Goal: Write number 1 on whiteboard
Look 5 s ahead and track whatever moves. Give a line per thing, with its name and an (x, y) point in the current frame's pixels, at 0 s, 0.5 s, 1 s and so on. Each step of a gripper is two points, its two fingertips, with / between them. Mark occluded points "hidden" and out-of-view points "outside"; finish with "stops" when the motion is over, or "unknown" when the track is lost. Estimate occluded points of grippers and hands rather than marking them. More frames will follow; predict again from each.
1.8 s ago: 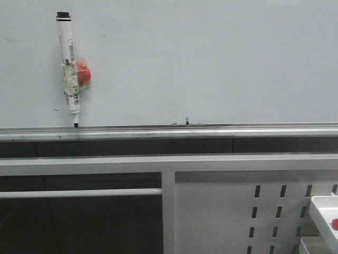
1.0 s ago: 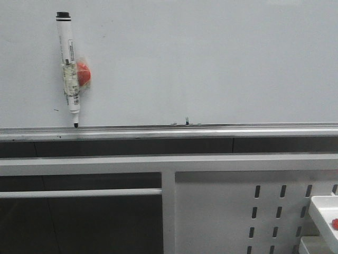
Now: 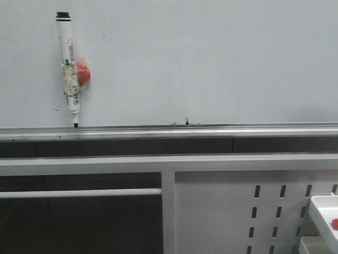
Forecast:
left gripper: outside outside outside outside outside (85, 88)/(31, 76) (84, 84)/(48, 79) (78, 79)/(60, 72) (77, 79)/(69, 69) (94, 74)/(74, 72) (101, 75)/(77, 76)

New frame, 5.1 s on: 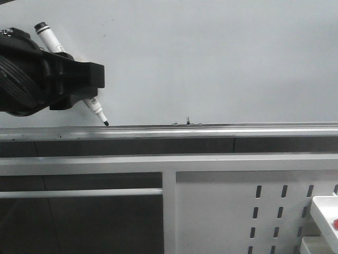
white marker with taped red magnet: (73, 74) (91, 59) (182, 23) (188, 29) (186, 33) (184, 36) (181, 36) (225, 13) hidden hidden (201, 0)
left gripper: (101, 76)/(78, 77) (113, 71)/(93, 73) (185, 61)/(171, 44) (179, 75)/(166, 53) (177, 77)/(164, 55) (176, 79)/(162, 57) (179, 73)/(157, 50) outside outside outside outside

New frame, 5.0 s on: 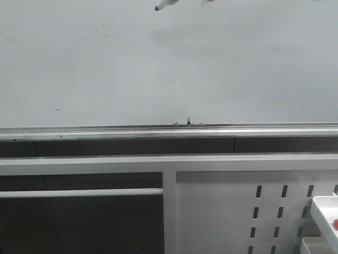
white marker with taped red magnet: (201, 0) (210, 0) (211, 1) (214, 56) (214, 89) (155, 23) (101, 2) (91, 0) (95, 0) (95, 0) (103, 0)
left gripper: outside outside outside outside outside outside outside outside outside (98, 8)/(79, 0) (103, 11)/(88, 0)
right gripper: outside (227, 0)/(235, 0) (225, 0)/(234, 0) (218, 52)/(227, 40) (211, 85)/(220, 68) outside outside outside outside outside outside

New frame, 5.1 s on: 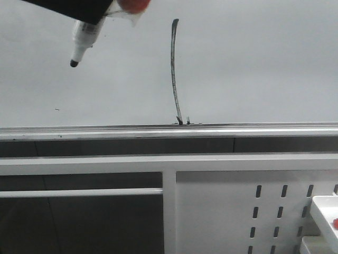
white marker with taped red magnet: (105, 0) (105, 0) (108, 0) (117, 0) (119, 8) (122, 30) (131, 40) (133, 39) (138, 36) stops
left gripper: (105, 12)/(90, 0) (105, 12)/(90, 0) (108, 11)/(94, 0) (123, 3)/(108, 0) (132, 11)/(116, 14) (148, 21)/(128, 42) (161, 22)/(139, 56) (164, 15)/(145, 51) (175, 2)/(163, 42) outside outside

